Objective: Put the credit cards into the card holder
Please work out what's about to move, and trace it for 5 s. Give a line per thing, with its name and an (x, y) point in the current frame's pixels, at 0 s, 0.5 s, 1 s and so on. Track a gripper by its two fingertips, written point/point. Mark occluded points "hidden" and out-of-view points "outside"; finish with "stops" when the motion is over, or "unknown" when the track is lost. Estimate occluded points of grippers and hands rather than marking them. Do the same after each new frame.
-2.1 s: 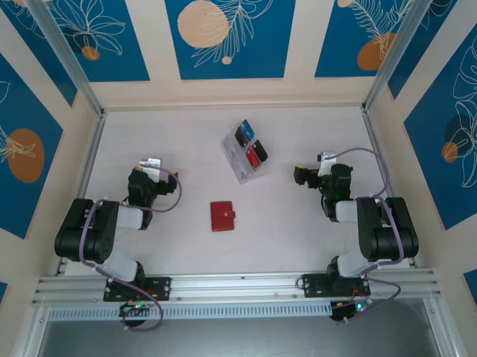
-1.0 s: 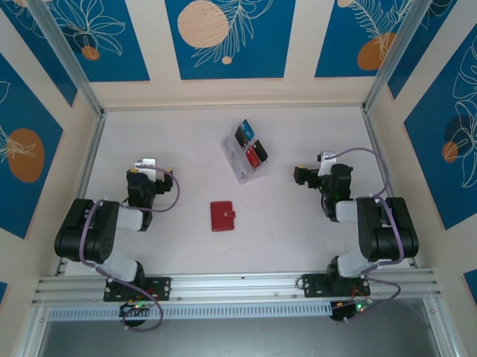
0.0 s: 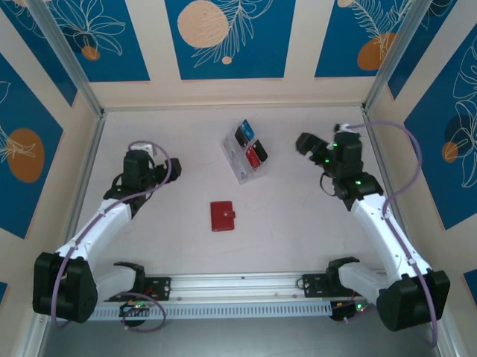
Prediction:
robot's left gripper: (154, 168)/(176, 163) (209, 198)/(209, 198) (215, 208)/(215, 208) (215, 209)/(215, 209) (213, 210)/(213, 210) (214, 210)/(214, 210) (217, 211)/(217, 211) (217, 211)/(217, 211) (218, 211)/(218, 211) (219, 211)/(219, 211) (211, 213)/(211, 213)
robot's right gripper: (304, 138)/(326, 150) (244, 197)/(256, 195) (225, 205)/(236, 203) (220, 213)/(231, 210) (222, 214)/(230, 211) (234, 215)/(235, 215) (244, 215)/(256, 214) (229, 205)/(230, 205) (241, 215)/(242, 215) (234, 215)/(241, 215) (230, 213)/(240, 214)

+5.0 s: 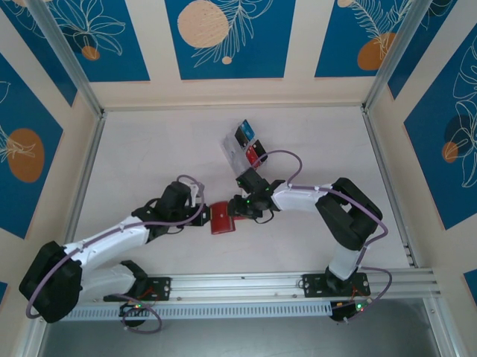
robot's left gripper: (211, 213)/(211, 213) (211, 226)/(211, 226) (216, 225)/(216, 225) (197, 224)/(202, 223) (184, 225)/(188, 224) (199, 219)/(199, 219) (201, 221)/(201, 221) stops
robot's right gripper: (230, 213)/(240, 214) (230, 214)/(241, 215) (225, 209)/(238, 209) (214, 214)/(224, 213) (205, 221)/(215, 220) (208, 221)/(217, 220) (211, 209)/(222, 206) (222, 211)/(232, 206) (225, 209)/(229, 207) (222, 211)/(223, 211) (210, 213)/(218, 212)

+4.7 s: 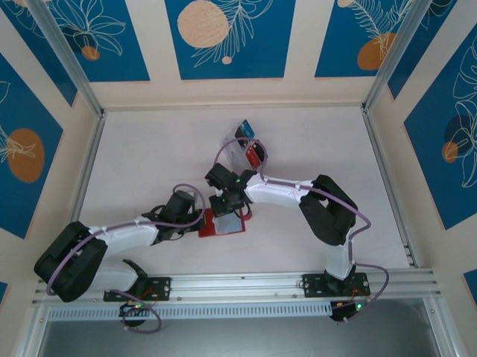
robot's left gripper: (203, 220)/(203, 220) (203, 219)/(203, 219) (202, 221)/(202, 221) (201, 222)/(201, 222) (201, 222)/(201, 222) (202, 222)/(202, 222) (200, 223)/(200, 223) (184, 225)/(193, 223) (187, 229)/(198, 228) (193, 225)/(203, 225) (194, 223)/(205, 223)
robot's right gripper: (218, 211)/(219, 210) (209, 215)/(217, 214) (205, 215)/(218, 215) (211, 216)/(226, 215) (216, 223)/(233, 225) (216, 223)/(231, 226) (204, 213)/(219, 216) (197, 215)/(212, 218) (208, 203)/(225, 206) (252, 157)/(268, 158) (265, 138)/(279, 139)

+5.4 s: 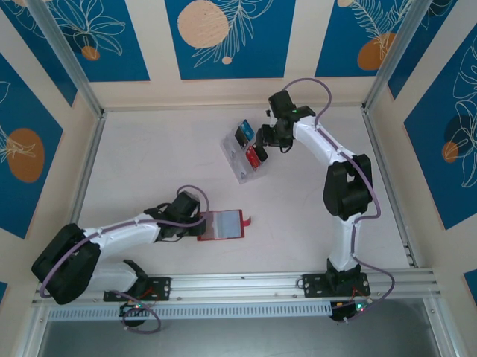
black credit card: (260, 151) (260, 151) (259, 151) (259, 151) (258, 151) (257, 151) (257, 151) (256, 148) (250, 152) (233, 180) (222, 209)
robot's right gripper: (260, 143)/(273, 143) (256, 146)/(266, 146) (255, 150)/(263, 150) (255, 150)/(261, 150) (255, 147)/(259, 146) (254, 151)/(258, 150) (253, 148)/(257, 148) (255, 149)/(256, 148) (256, 135)/(256, 135) (234, 187)/(234, 187) (221, 203)/(221, 203)

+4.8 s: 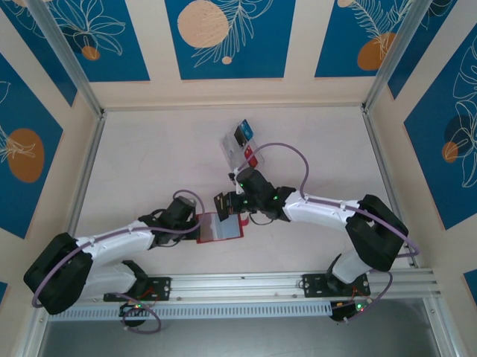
black credit card: (221, 207) (222, 212) (220, 213) (219, 214) (218, 216) (217, 216) (216, 218) (215, 222) (214, 225) (212, 226) (209, 226)
robot's right gripper: (224, 203)/(224, 202) (224, 209)/(224, 209) (222, 209)/(222, 210) (222, 211)/(222, 211) (222, 213)/(222, 213) (220, 213)/(220, 213) (220, 214)/(220, 214) (219, 217)/(219, 217) (219, 222)/(219, 222) (217, 223)/(217, 223) (211, 224)/(211, 224)

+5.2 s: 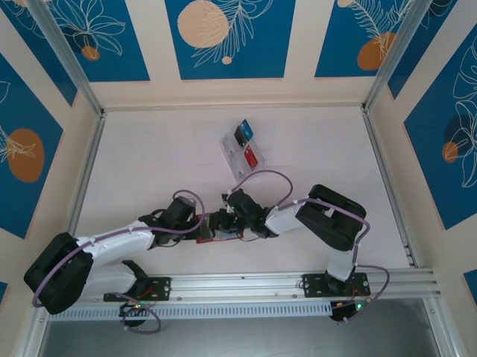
robot's right gripper: (208, 224)/(211, 225) (208, 227)/(218, 228) (216, 220)/(217, 220) (218, 225)/(219, 225) (217, 225)/(217, 224) (223, 212)/(230, 210) (225, 217)/(232, 215) (226, 218)/(227, 218) (219, 218)/(220, 218) (223, 214)/(231, 211) (224, 217)/(232, 214)

